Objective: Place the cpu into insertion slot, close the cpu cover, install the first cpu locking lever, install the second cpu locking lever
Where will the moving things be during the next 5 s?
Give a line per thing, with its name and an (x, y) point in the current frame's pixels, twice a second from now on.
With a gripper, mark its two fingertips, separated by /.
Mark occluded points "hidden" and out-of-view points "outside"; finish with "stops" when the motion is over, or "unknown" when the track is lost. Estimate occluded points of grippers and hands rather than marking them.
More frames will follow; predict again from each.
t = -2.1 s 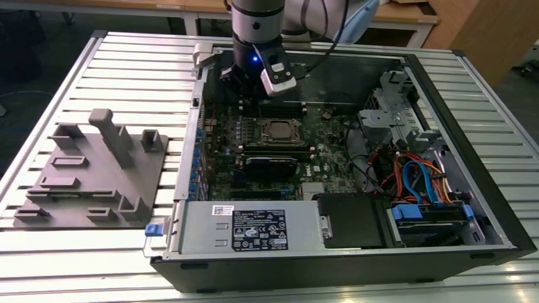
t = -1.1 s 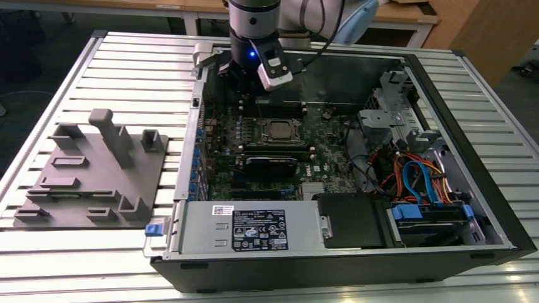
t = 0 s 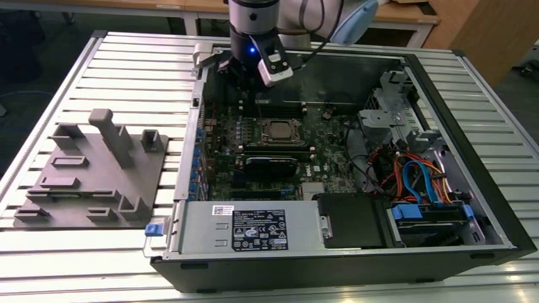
metal CPU locking lever: (259, 109) (262, 109) (265, 109) (268, 110) (270, 110) (275, 111) stops
gripper: (251, 109)/(251, 109) (252, 108)/(252, 108) (254, 108)/(254, 108) (258, 108)/(258, 108) (260, 108)/(260, 108) stops

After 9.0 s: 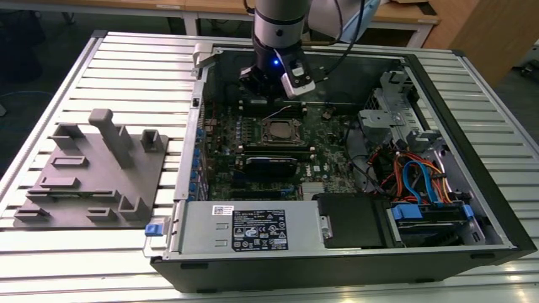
gripper: (269, 112)/(269, 112) (269, 112)/(269, 112) (269, 112)/(269, 112) (270, 112)/(270, 112) (274, 113)/(274, 113) (274, 113)/(274, 113) (274, 112)/(274, 111) (277, 111)/(277, 111) (278, 111)/(278, 111) stops

